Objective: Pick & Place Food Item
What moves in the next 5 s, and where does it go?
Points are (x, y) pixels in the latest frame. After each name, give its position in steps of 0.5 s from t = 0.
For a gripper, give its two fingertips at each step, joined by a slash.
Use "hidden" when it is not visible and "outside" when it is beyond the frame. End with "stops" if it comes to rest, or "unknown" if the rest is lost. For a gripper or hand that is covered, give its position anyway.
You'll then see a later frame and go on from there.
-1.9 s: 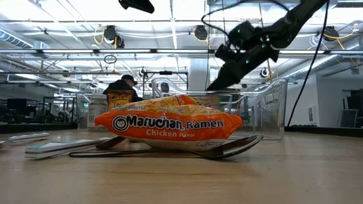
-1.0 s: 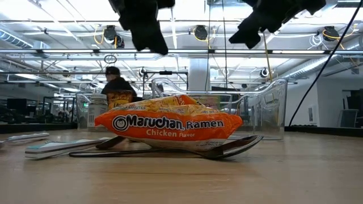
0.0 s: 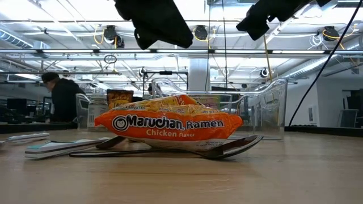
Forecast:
orange Maruchan ramen packet: (169, 122) (169, 122) (164, 124) (163, 125) (163, 125) (160, 124) (173, 58) (177, 48) (180, 43) (179, 46) (180, 48)
white-handled silver spoon: (96, 143) (96, 143) (78, 140) stops
iridescent spoon with dark red bowl: (79, 149) (79, 149) (54, 146) (56, 146) stops
robot's left gripper: (189, 40)/(189, 36) (179, 90)/(182, 81) (174, 109)/(176, 104) (180, 74)/(180, 73) (177, 90)/(180, 82) (171, 106)/(172, 105) (178, 44)/(178, 44) (178, 20)/(178, 20) (179, 32)/(179, 32) (179, 35)/(179, 35) (179, 35)/(179, 35)
robot's right gripper: (250, 12)/(239, 27) (254, 13)/(244, 25) (255, 11)/(245, 23) (255, 11)/(245, 23) (255, 11)/(245, 23) (255, 11)/(245, 23) (254, 10)/(245, 23) (242, 32)/(239, 39) (217, 17)/(216, 30) (193, 25)/(195, 42) (194, 35)/(194, 36)

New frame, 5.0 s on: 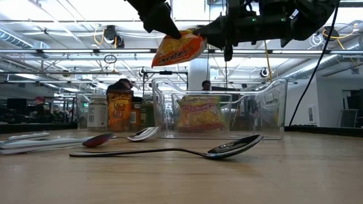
orange Maruchan ramen packet: (180, 48) (188, 52) (207, 58) (219, 75) (218, 86) (214, 94) (208, 104) (204, 109) (204, 109) hidden hidden
robot's left gripper: (179, 35)/(179, 35) (180, 32)/(183, 33) (158, 7)/(164, 0) (152, 33)/(160, 31) (151, 39)/(159, 38) stops
robot's right gripper: (194, 35)/(194, 36) (194, 33)/(194, 33) (205, 31)/(205, 31) (217, 69)/(217, 69) (215, 63)/(215, 63) (213, 79)/(213, 79) (209, 90)/(209, 90) (209, 94)/(210, 94) (202, 70)/(206, 74) (210, 96)/(211, 96) (211, 93)/(211, 93)

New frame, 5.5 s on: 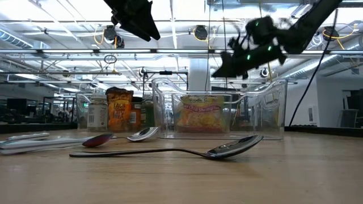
robot's left gripper: (150, 40)/(159, 38) (151, 38)/(159, 36) (151, 37)/(161, 33) (158, 41)/(169, 37) (161, 40)/(172, 34) stops
robot's right gripper: (211, 76)/(212, 76) (249, 10)/(246, 15) (351, 25)/(329, 48) outside outside outside outside (339, 30)/(339, 30) (248, 22)/(248, 22) (208, 70)/(208, 70) (210, 79)/(210, 79)

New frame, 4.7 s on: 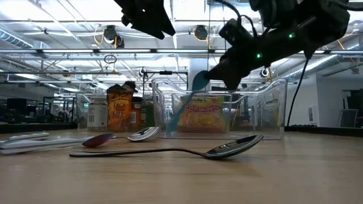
blue plastic spoon: (188, 101) (191, 103) (203, 123) (208, 131) (208, 131) (208, 131) (208, 131) (205, 131) (202, 131) (193, 131) (193, 131)
iridescent spoon with copper bowl: hidden hidden hidden hidden hidden hidden hidden hidden (337, 112) (286, 24) (176, 33)
clear plastic bin: (220, 109) (220, 109) (220, 109) (220, 109) (220, 109) (220, 109) (218, 109) (211, 109) (204, 109) (192, 109) (192, 109)
white-handled silver spoon: (79, 141) (79, 141) (79, 141) (78, 141) (78, 141) (78, 141) (78, 141) (75, 141) (73, 141) stops
robot's right gripper: (206, 76)/(206, 76) (212, 81)/(212, 81) (212, 90)/(213, 87) (214, 60)/(216, 60) (314, 13)/(297, 37) outside outside outside (316, 102)/(315, 102) (265, 26)/(265, 26) (214, 30)/(214, 30)

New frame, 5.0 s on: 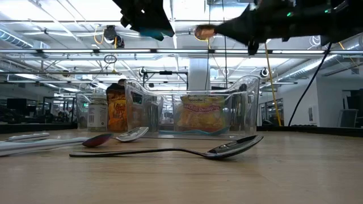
iridescent spoon with copper bowl: (176, 33) (166, 96) (171, 108) (175, 120) (180, 132) (180, 132) (178, 132) stops
robot's left gripper: (163, 38)/(173, 34) (163, 39)/(172, 34) (163, 39)/(172, 34) (163, 39)/(173, 34) (163, 39)/(173, 34) (163, 38)/(173, 33) (163, 39)/(173, 33) (163, 39)/(173, 34) (163, 40)/(174, 36) (168, 51)/(179, 48) (175, 33)/(183, 25)
robot's right gripper: (214, 30)/(214, 30) (192, 69)/(192, 69) (204, 94)/(204, 94) (206, 100)/(206, 98) (211, 37)/(209, 41) (255, 60)/(254, 61) (235, 91)/(235, 91) (243, 88)/(243, 88) outside/(341, 105) outside outside

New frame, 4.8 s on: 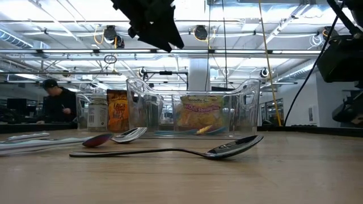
iridescent spoon with purple bowl: hidden (352, 37) (279, 59) (187, 87) (171, 104) (179, 121) (184, 131) stops
robot's left gripper: (171, 49)/(182, 45) (151, 28)/(158, 22) (113, 29)/(115, 18) (105, 31)/(107, 18) (105, 33)/(107, 20) (105, 33)/(107, 20) (105, 34)/(107, 19) (111, 40)/(107, 20) (78, 56)/(48, 24) (11, 129)/outside (27, 149)/outside
robot's right gripper: outside (360, 47)/(360, 47) outside (193, 59)/(193, 59) (193, 79)/(193, 79) (194, 87)/(195, 86) (202, 41)/(202, 46) (236, 9)/(230, 19) (239, 7)/(232, 16) stops

